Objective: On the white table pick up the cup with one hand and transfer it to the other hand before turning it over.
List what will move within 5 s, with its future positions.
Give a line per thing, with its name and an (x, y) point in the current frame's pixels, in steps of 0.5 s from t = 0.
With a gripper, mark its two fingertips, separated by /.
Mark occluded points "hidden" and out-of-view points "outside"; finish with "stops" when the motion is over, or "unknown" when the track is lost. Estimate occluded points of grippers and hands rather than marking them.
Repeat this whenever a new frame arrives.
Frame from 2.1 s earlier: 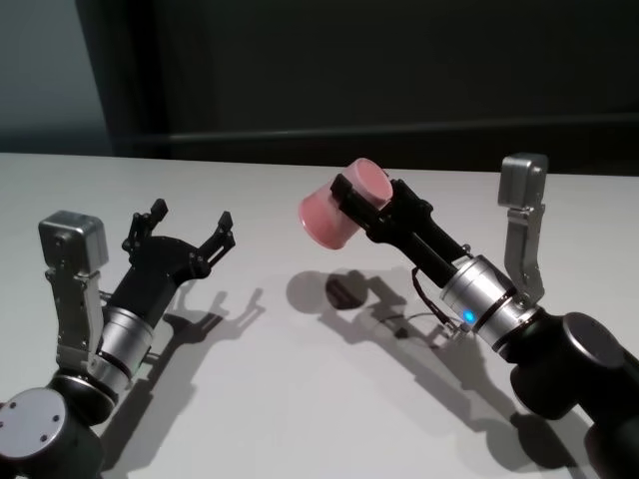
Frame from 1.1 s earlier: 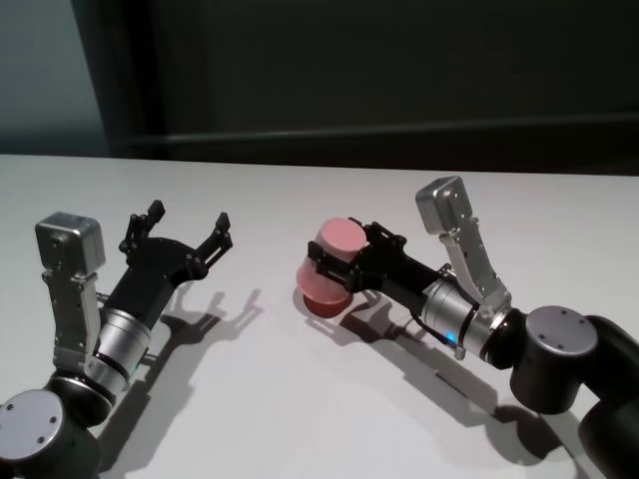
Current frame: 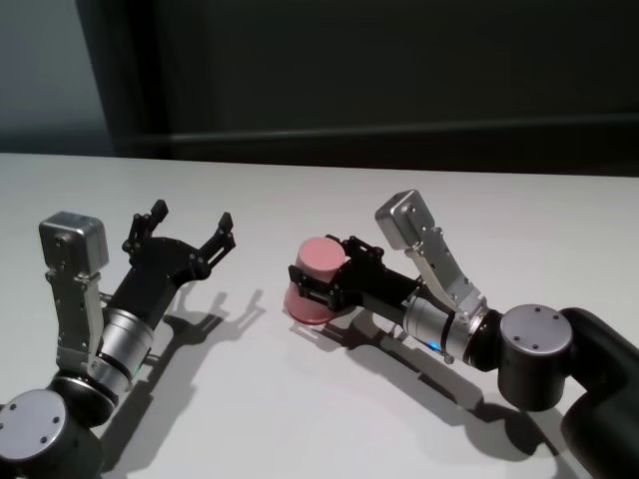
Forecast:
robot's right gripper: (290, 267)/(322, 242) (287, 272)/(324, 244) (285, 275)/(327, 243) (285, 264)/(328, 232) (287, 233)/(333, 200) (319, 206)/(369, 177) (375, 205)/(432, 182) (410, 212)/(470, 193) (424, 222)/(486, 204) (431, 228)/(493, 211) (436, 229)/(499, 213)

